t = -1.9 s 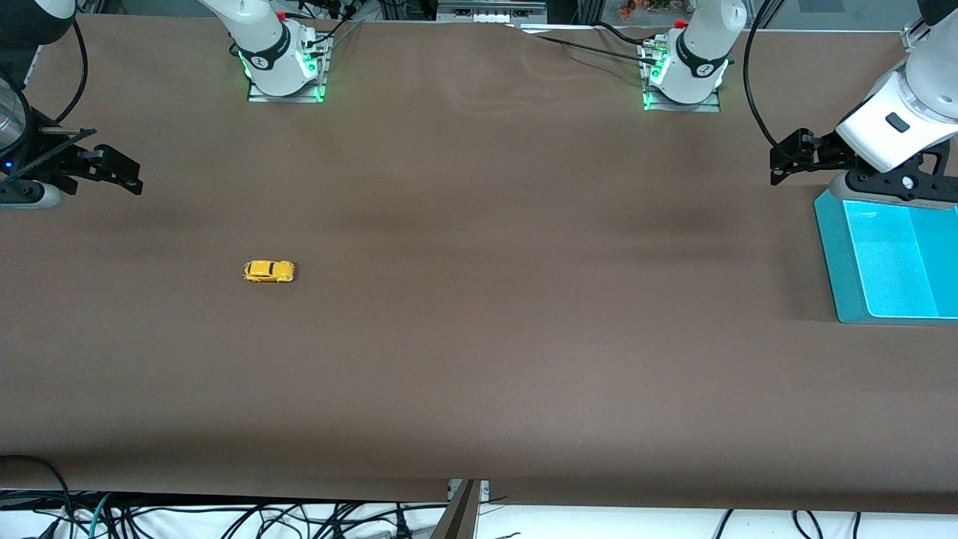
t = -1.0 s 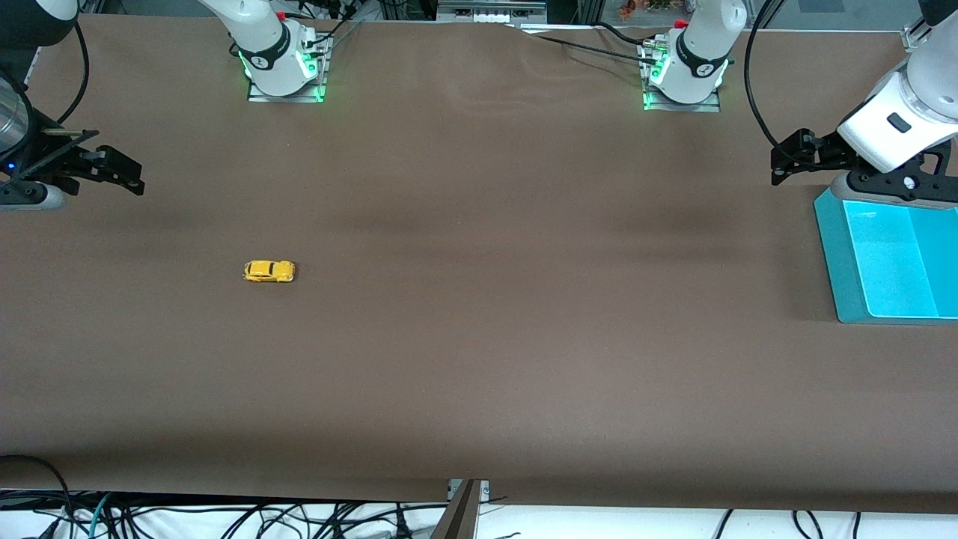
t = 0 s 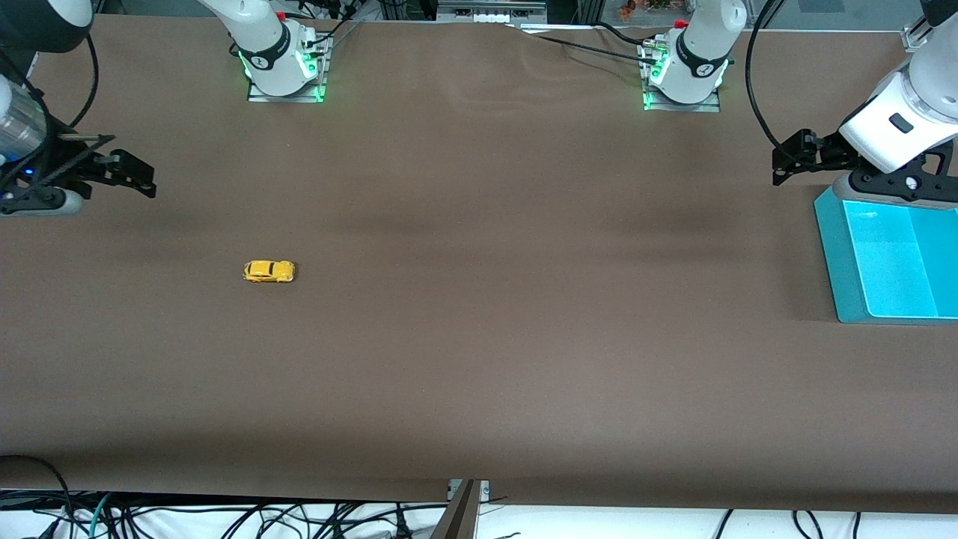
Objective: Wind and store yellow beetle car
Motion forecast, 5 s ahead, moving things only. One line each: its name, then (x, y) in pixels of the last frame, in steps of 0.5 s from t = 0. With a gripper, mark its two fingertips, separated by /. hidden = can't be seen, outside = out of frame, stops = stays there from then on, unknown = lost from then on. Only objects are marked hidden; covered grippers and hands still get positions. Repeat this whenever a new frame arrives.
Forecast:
yellow beetle toy car: (269, 271) (269, 271) (269, 271) (269, 271) (269, 271) (269, 271) (269, 273) (257, 275) (197, 272) (189, 271) (349, 273)
robot's right gripper: (94, 194)/(153, 192) (155, 200)/(211, 192) (191, 239)/(230, 208) (221, 282)/(240, 242) (250, 291)/(258, 252) (260, 291)/(265, 255) (264, 282)/(266, 265) (259, 282)/(262, 266) (189, 279)/(192, 264) (166, 280)/(169, 263) (170, 296)/(176, 259)

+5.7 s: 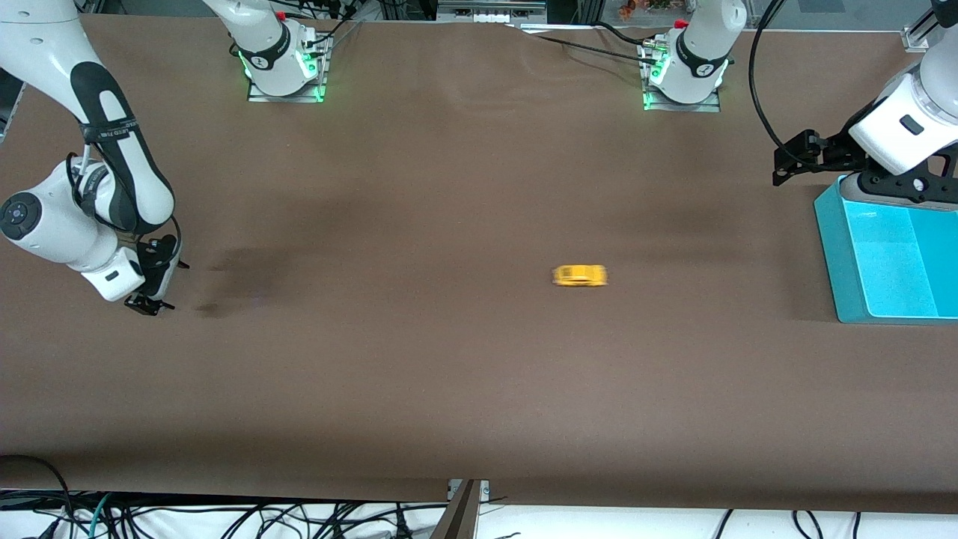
yellow beetle toy car: (579, 275) (762, 274) (798, 273) (801, 273) (801, 273) (801, 273) (801, 273) (803, 275) (810, 273) (838, 261) (901, 238)
robot's left gripper: (777, 179)/(838, 187) (777, 179)/(838, 187) (774, 182)/(834, 190) (786, 182)/(840, 203) (813, 226)/(849, 262) (819, 243)/(839, 283) (812, 255)/(827, 291) (802, 260)/(814, 292) (800, 273)/(805, 290) (843, 248)/(848, 268) (918, 226)/(923, 246)
robot's right gripper: (171, 307)/(184, 270) (184, 317)/(211, 281) (207, 301)/(245, 277) (173, 270)/(218, 252) (99, 245)/(153, 228) (36, 219)/(98, 206) (52, 204)/(113, 205) stops

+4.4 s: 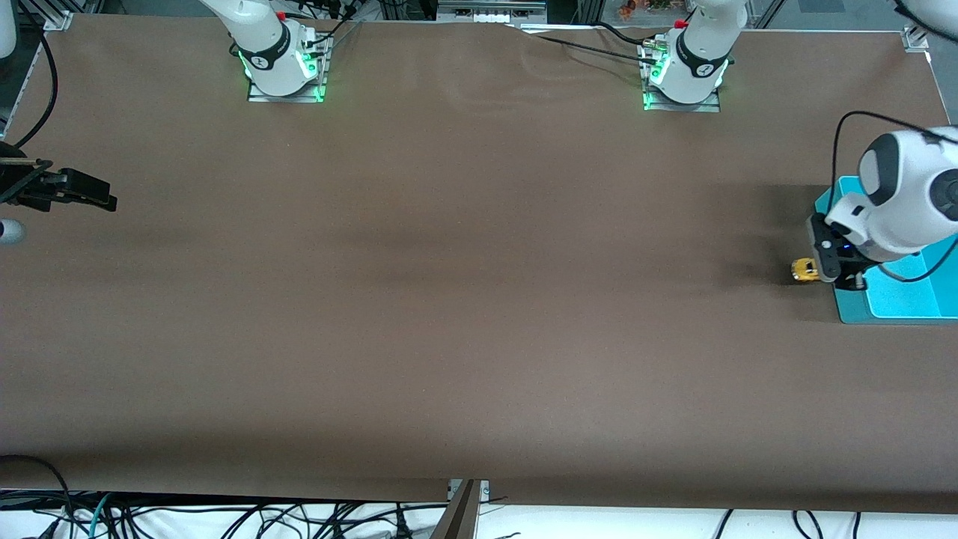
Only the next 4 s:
yellow beetle toy car: (817, 269) (895, 239) (889, 252) (882, 262) stops
robot's left gripper: (823, 259)/(827, 278) (904, 228)/(909, 249) (894, 243)/(900, 261) (881, 250)/(888, 272) (939, 222)/(951, 264) (914, 217)/(934, 265) (841, 196)/(873, 244) (777, 181)/(824, 217) (754, 179)/(805, 203)

